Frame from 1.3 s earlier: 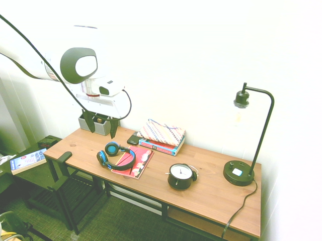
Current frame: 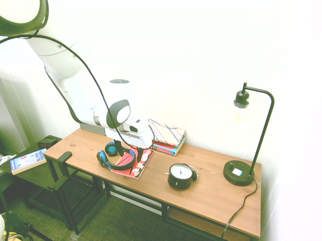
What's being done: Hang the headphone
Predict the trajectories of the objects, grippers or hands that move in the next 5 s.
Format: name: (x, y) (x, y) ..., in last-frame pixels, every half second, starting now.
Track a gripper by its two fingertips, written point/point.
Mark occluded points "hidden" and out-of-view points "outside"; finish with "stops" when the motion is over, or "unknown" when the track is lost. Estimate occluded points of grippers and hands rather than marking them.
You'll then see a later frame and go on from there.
black and blue headphones: (116, 157) (116, 157) (116, 157) (111, 153) (100, 145) (89, 136) (53, 144) (29, 162) (26, 178) (38, 181) (48, 183)
gripper: (139, 160)/(124, 155) (142, 163)/(127, 158) (139, 165)/(130, 161) (135, 164)/(132, 162) (134, 159)/(133, 159) (113, 139)/(112, 139) (75, 147)/(74, 146) (49, 165)/(49, 164) (43, 183)/(43, 182) (58, 181)/(57, 180) (63, 184)/(62, 184)

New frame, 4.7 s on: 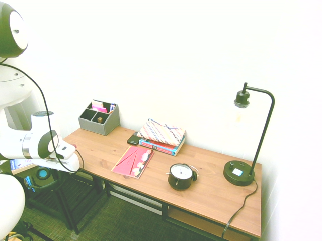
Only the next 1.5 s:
black and blue headphones: (42, 180) (50, 184) (58, 188) (65, 192)
gripper: (62, 182)/(61, 181) (63, 184)/(62, 184) (63, 184)/(59, 183) (68, 159)/(59, 156)

